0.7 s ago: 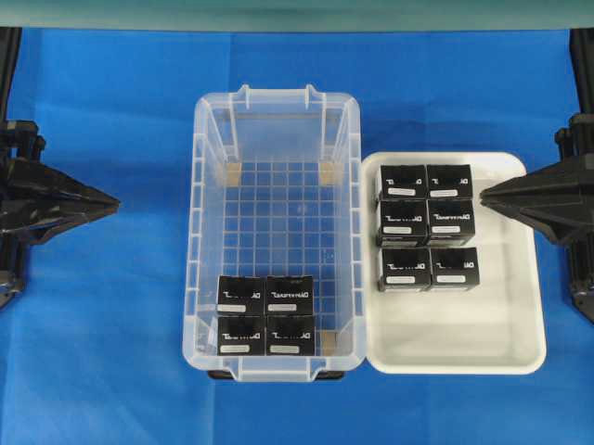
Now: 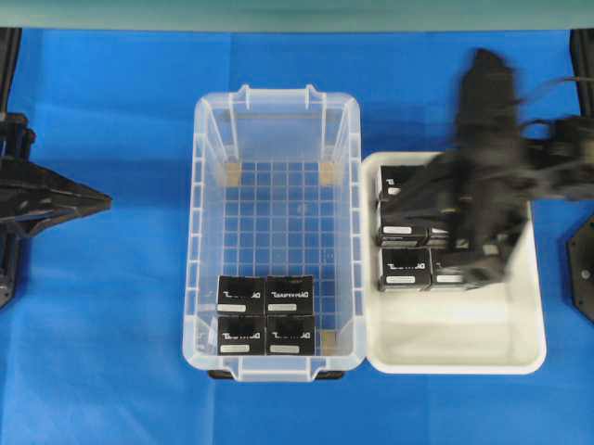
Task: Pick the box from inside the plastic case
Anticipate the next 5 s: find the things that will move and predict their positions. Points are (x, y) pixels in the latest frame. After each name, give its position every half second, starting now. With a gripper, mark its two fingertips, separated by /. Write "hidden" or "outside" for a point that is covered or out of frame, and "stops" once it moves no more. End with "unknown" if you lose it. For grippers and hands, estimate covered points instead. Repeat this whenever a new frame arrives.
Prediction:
small black box: (290, 295) (290, 295) (290, 295) (290, 295) (290, 295) (290, 295) (291, 282) (293, 272) (290, 263) (281, 224) (327, 182)
small black box: (241, 295) (241, 295) (241, 295) (241, 295) (242, 295) (242, 295) (243, 285) (243, 279) (243, 279) (244, 277) (248, 277)
small black box: (291, 335) (291, 335) (291, 335) (291, 335) (291, 335) (291, 335) (293, 329) (293, 324) (292, 320) stops
robot's left gripper: (116, 201)/(116, 201) (110, 208)/(110, 208) (97, 207)/(97, 207) (96, 207)/(96, 207) (97, 207)/(97, 207) (96, 205)/(96, 205) (97, 204)/(97, 204) (97, 198)/(97, 198) (97, 195)/(97, 195) (92, 193)/(92, 193) (90, 192)/(90, 192)
robot's right gripper: (391, 215)/(391, 215) (315, 248)/(315, 247) (295, 274)/(294, 249) (288, 299)/(285, 239) (287, 323)/(283, 264) (286, 326)/(283, 269) (283, 311)/(283, 256) (283, 299)/(283, 245) (285, 290)/(283, 250) (265, 237)/(266, 198) (316, 200)/(314, 154)

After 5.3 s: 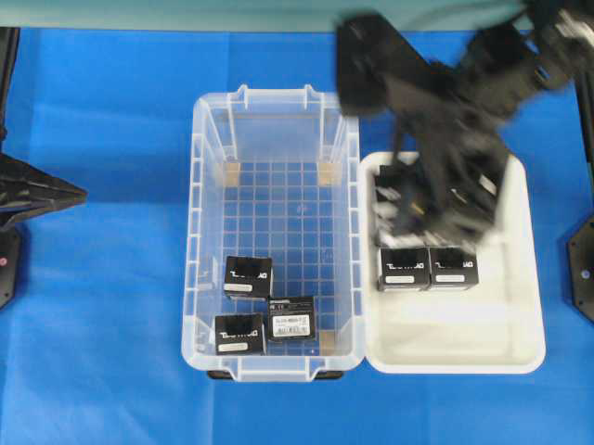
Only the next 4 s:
small black box: (404, 204) (466, 301) (424, 321) (406, 320) (407, 321) (410, 327) stops
robot's right gripper: (395, 236)/(391, 187) (457, 328)/(454, 283) (415, 343)/(412, 302) (397, 344)/(394, 303) (398, 343)/(396, 303) (391, 350)/(388, 293) (378, 345)/(373, 283) (402, 309)/(393, 238) (450, 277)/(435, 199)

